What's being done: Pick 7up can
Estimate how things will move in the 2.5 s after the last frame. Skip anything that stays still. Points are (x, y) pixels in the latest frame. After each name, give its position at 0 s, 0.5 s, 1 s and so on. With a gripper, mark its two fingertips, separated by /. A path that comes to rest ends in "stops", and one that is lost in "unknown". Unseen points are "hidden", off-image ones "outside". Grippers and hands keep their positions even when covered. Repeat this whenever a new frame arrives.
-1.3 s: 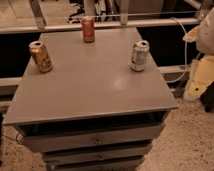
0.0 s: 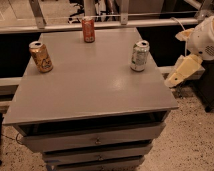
robot gripper: (168, 84)/(176, 36) (156, 71)/(171, 32) (147, 65)/(164, 33) (139, 62)/(155, 37) (135, 57)/(146, 39) (132, 52)/(140, 40)

